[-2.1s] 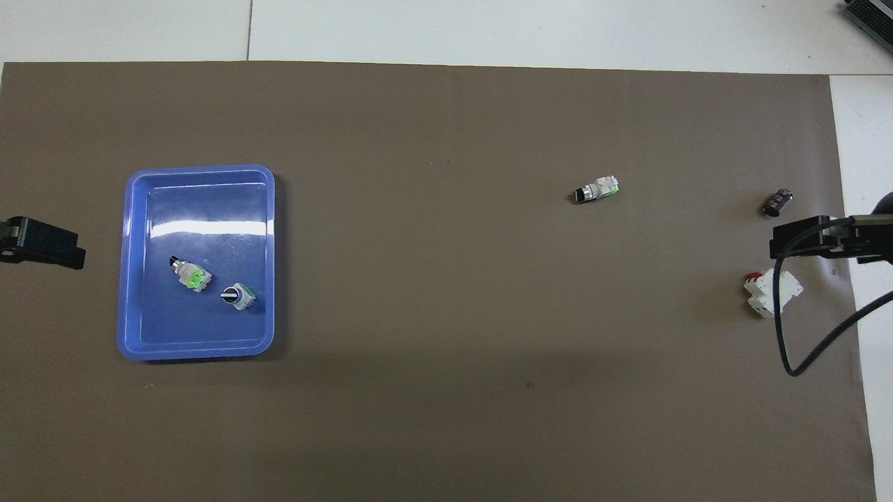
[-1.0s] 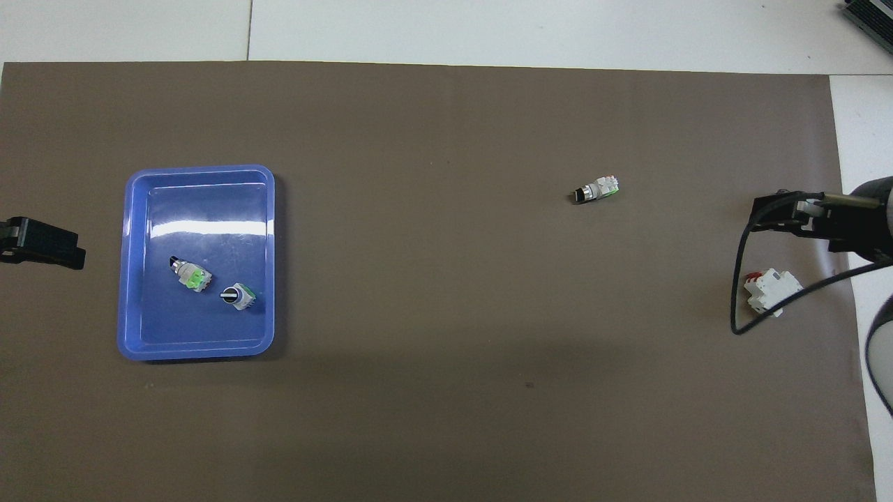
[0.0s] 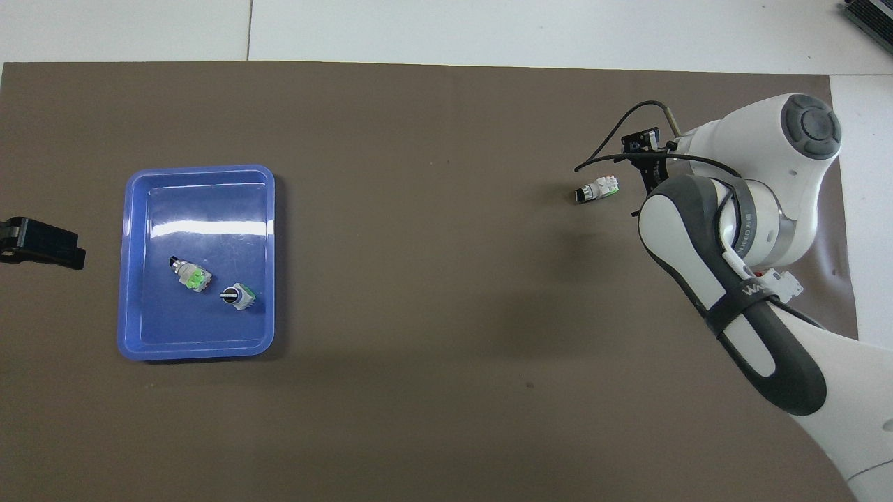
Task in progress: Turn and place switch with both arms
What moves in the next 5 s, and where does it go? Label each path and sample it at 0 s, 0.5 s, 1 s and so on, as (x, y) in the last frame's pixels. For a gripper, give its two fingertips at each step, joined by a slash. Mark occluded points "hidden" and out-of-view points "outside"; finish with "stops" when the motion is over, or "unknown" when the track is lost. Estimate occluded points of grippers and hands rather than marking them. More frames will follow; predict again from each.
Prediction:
white and green rotary switch with black knob: (597, 190) (597, 190) (597, 190) (596, 189) (594, 187) (543, 177) (443, 184) (358, 202) (308, 223) stops
robot's left gripper: (74, 258)/outside (74, 258)/outside (74, 258)/outside (74, 258)/outside (74, 258)/outside (74, 258)/outside (74, 259)/outside (106, 269)/(23, 294) (162, 233)/(115, 308) (172, 191)/(186, 270) (224, 192)/(247, 241)
robot's right gripper: (633, 210)/(617, 162) (615, 208)/(602, 162) (612, 211)/(599, 167) (605, 209)/(594, 166) (594, 197)/(590, 179) (539, 189)/(536, 170) (435, 199)/(433, 174) (349, 221)/(351, 195) (300, 239)/(304, 213) stops

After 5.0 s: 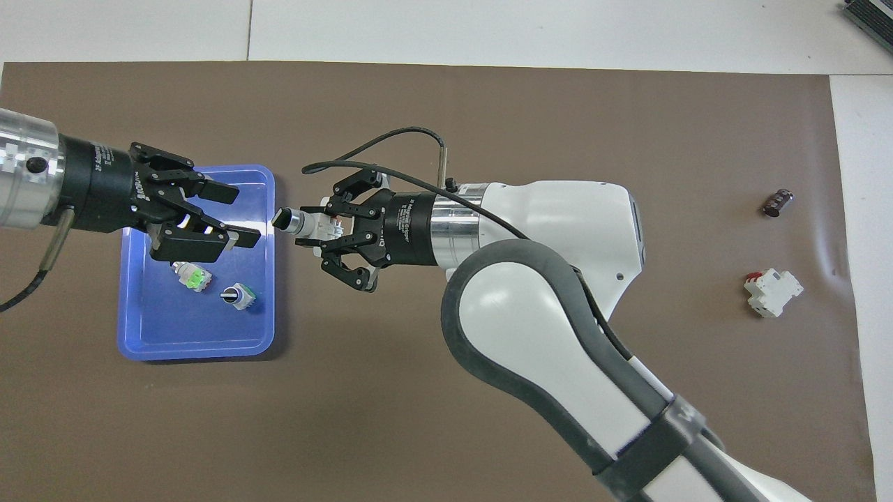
white and green rotary switch with black knob: (307, 223) (307, 224) (310, 228) (307, 230) (306, 231) (305, 240) (305, 251) (304, 256) (302, 262) (301, 265) (305, 274)
robot's left gripper: (229, 193)/(250, 239) (250, 203)/(264, 230) (273, 212)/(284, 235) (276, 218)/(281, 227) (276, 221)/(278, 227) (275, 228)/(275, 236) (279, 243)/(276, 251) (279, 252)/(275, 258) (276, 258)/(271, 263) (274, 260)/(269, 264) (278, 270)/(273, 273)
robot's right gripper: (299, 241)/(303, 214) (299, 241)/(303, 214) (301, 244)/(305, 217) (299, 245)/(302, 219) (298, 247)/(302, 220) (296, 254)/(300, 227) (298, 267)/(301, 240) (299, 274)/(301, 247) (296, 278)/(298, 251) (294, 280)/(296, 253) (297, 287)/(300, 243)

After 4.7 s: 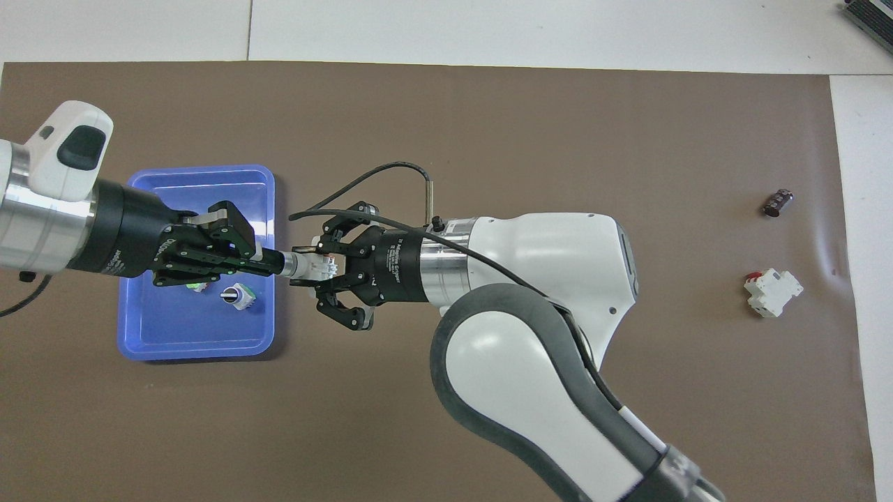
white and green rotary switch with black knob: (301, 265) (308, 283) (295, 300) (252, 294) (211, 266) (219, 246) (217, 258) stops
robot's left gripper: (274, 261)/(269, 264) (284, 281)/(279, 284) (272, 297)/(266, 299) (230, 296)/(224, 297) (195, 267)/(189, 267) (207, 245)/(201, 244) (205, 257)/(200, 256) (224, 256)/(180, 247) (192, 241)/(129, 233) (110, 227)/(31, 223) (103, 223)/(20, 218)
robot's right gripper: (294, 281)/(296, 253) (306, 296)/(310, 225) (353, 296)/(353, 220) (495, 287)/(468, 225) (599, 253)/(547, 217) (753, 235)/(684, 208) (881, 240)/(801, 224) (865, 241)/(787, 226) (872, 239)/(791, 226) (878, 246)/(798, 234) (880, 244)/(801, 234)

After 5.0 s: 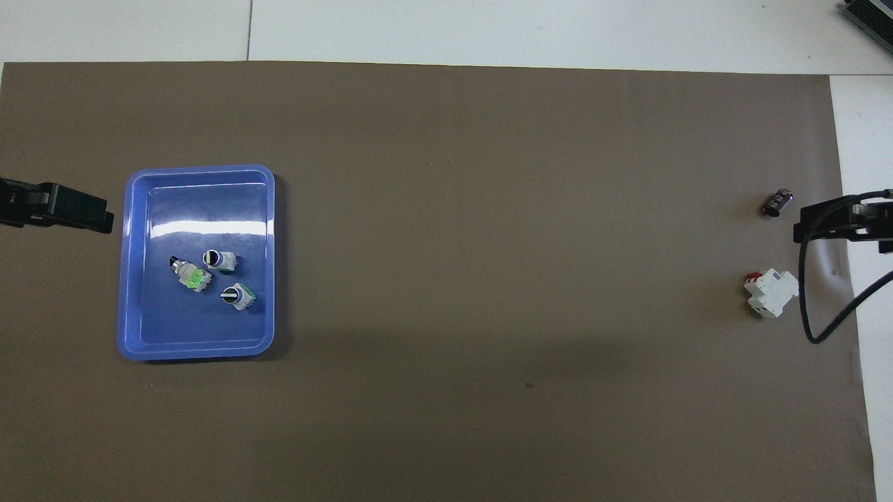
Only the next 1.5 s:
robot's left gripper: (103, 221)/(21, 216) (88, 241)/(7, 239) (70, 234)/outside (70, 236)/outside

